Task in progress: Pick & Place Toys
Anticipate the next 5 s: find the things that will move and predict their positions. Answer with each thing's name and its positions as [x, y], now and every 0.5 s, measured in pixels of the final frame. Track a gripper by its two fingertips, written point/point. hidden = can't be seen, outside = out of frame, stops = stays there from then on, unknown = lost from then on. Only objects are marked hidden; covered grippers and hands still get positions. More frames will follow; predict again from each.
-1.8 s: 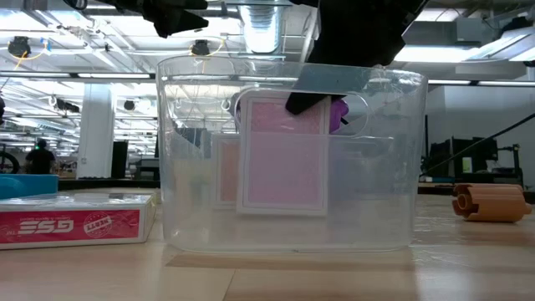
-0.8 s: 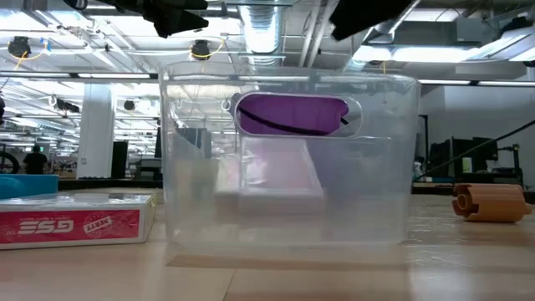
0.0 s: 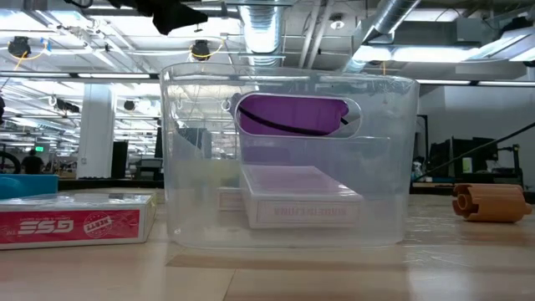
blue plastic toy part: [25, 188] [25, 188] [25, 188] [25, 188] [21, 188] [14, 188] [15, 188] [15, 188] [21, 186] [20, 185] [45, 183]
robot's left gripper: [208, 18]/outside outside [182, 44]/[161, 10] [111, 115]/[77, 86] [72, 172]/[17, 160] [68, 175]/[34, 162] outside [10, 201]/outside [20, 199]/[5, 191] [25, 197]/[18, 193] [26, 193]/[18, 188]

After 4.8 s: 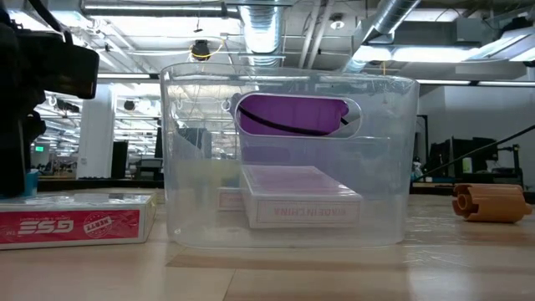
blue plastic toy part: [17, 185] [87, 182] [158, 178] [202, 176] [203, 176] [207, 175] [209, 175] [209, 175] [209, 174] [207, 174] [180, 160]
robot's left gripper: [25, 197]/[18, 193] [96, 125]/[94, 120] [156, 92]/[156, 92] [162, 137]/[163, 127] [169, 184]/[175, 181] [189, 177]/[205, 173] [193, 175]/[209, 171] [195, 172]/[211, 169] [204, 198]/[221, 199] [206, 194]/[218, 195] [187, 195]/[192, 196]

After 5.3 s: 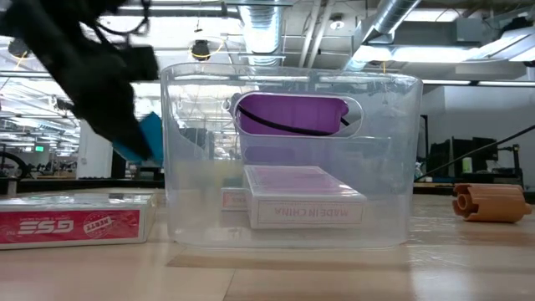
blue plastic toy part: [142, 140] [135, 128] [152, 96] [194, 68] [211, 93] [212, 129] [213, 143] [213, 144] [212, 145] hidden hidden
robot's left gripper: [150, 158]/[151, 156] [125, 149]/[124, 143] [170, 112]/[173, 110] [204, 67]/[208, 64] [225, 113]/[228, 111] [217, 151]/[218, 148] [213, 156]/[212, 153] stops

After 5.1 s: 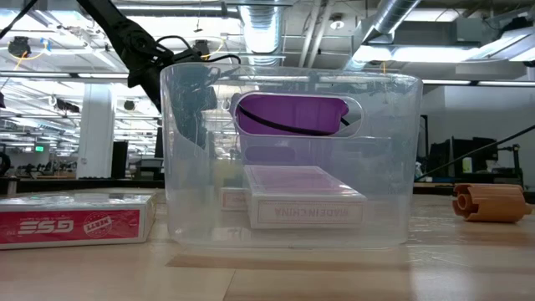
robot's left gripper: [211, 159]/[211, 155] [218, 148]/[217, 145] [207, 53]/[203, 43] [193, 12]/outside [194, 16]/[185, 3] outside stops
robot's right gripper: outside outside outside outside outside [435, 73]/[437, 69] [456, 89]/[435, 100] [469, 151]/[444, 158] [484, 192]/[458, 190] [503, 210]/[473, 207] [498, 208]/[474, 207]

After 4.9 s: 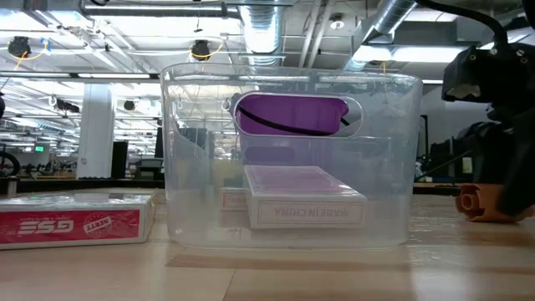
orange plastic toy part: [493, 202] [482, 191] [424, 63] [370, 2] [343, 1] [318, 2] [324, 1] [295, 10] [288, 8] [283, 8] [281, 10]
robot's left gripper: outside outside outside outside [244, 16]/[237, 4] [290, 14]/[291, 6] outside/[285, 3] outside outside/[278, 10] outside/[278, 2] outside/[279, 1]
robot's right gripper: [500, 209]/[474, 207] [480, 196]/[466, 197] [424, 69]/[414, 76] [370, 1]/[367, 6] [329, 2]/[327, 6] outside/[312, 4] outside/[311, 3] [293, 1]/[285, 17] outside/[270, 13] stops

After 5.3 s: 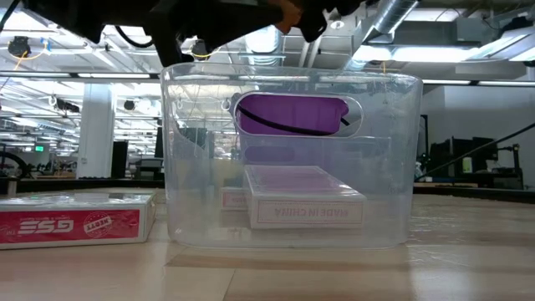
orange plastic toy part: [280, 11] [245, 29] [219, 46] [215, 81] [222, 127] [224, 153] [223, 159] [223, 165] [222, 168] hidden hidden
robot's left gripper: outside/[279, 7] [263, 23]/[260, 34] [218, 34]/[214, 42] [224, 82]/[228, 85] [227, 129]/[231, 129] [226, 156]/[231, 157] [228, 155]/[233, 155] [225, 154]/[234, 155] [229, 133]/[238, 133] [209, 52]/[213, 47] [181, 9]/outside
robot's right gripper: outside/[267, 15] outside/[320, 11] [371, 14]/[369, 21] [381, 34]/[379, 36] [381, 38]/[380, 39] [381, 38]/[380, 39] [380, 37]/[379, 39] [380, 37]/[379, 39] [380, 38]/[379, 39] [384, 42]/[383, 42] [385, 43]/[384, 43]

